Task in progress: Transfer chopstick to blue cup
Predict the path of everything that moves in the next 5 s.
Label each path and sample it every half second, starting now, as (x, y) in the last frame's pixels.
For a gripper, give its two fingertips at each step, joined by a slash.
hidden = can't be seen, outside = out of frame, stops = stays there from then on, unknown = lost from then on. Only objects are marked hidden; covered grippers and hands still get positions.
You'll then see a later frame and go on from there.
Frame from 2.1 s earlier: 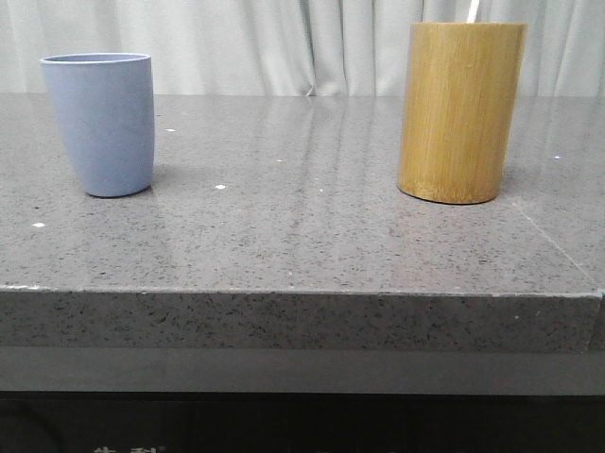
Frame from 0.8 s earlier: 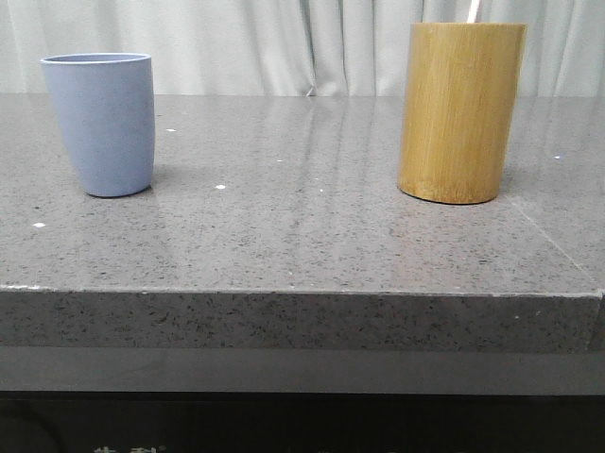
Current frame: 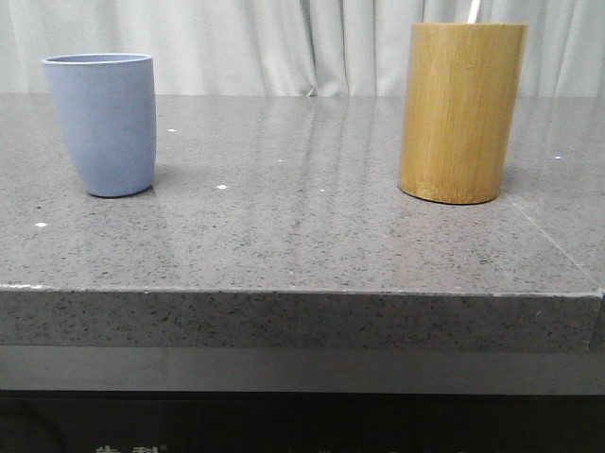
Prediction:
blue cup: (104, 123) (104, 123) (104, 123) (104, 123) (104, 123) (105, 122) (139, 105) (271, 62) (305, 117) (309, 124) (309, 124)
black gripper: outside outside outside outside outside (123, 110)/(192, 105) (180, 86)/(192, 83) (309, 37)/(322, 34) (344, 98)/(363, 95) (342, 100)/(372, 95) outside

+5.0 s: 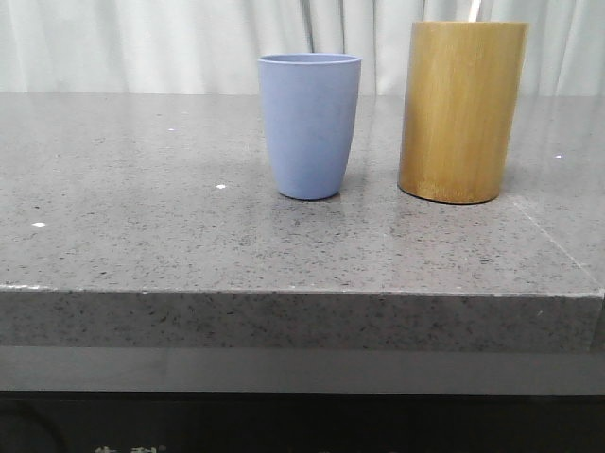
pink chopstick: (466, 40) (466, 40) (466, 40) (468, 39) (473, 34) (489, 16) hidden hidden (291, 30) (276, 40) (275, 40)

